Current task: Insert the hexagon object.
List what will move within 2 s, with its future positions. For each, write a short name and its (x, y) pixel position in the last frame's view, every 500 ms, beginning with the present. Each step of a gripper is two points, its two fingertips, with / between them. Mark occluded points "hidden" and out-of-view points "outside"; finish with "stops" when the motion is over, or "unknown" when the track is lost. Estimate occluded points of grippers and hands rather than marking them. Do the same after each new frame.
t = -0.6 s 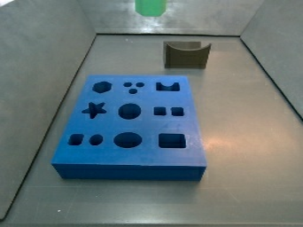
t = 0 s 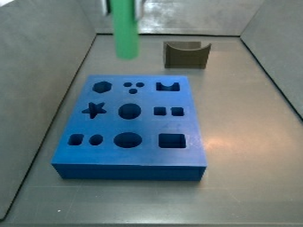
green hexagonal peg: (125, 24) (101, 57) (101, 65) (101, 73) (101, 78)
robot gripper: (106, 15)/(138, 19) (89, 52)/(109, 57) (89, 60)/(109, 66) (90, 69)/(109, 76) (90, 73)/(109, 81)

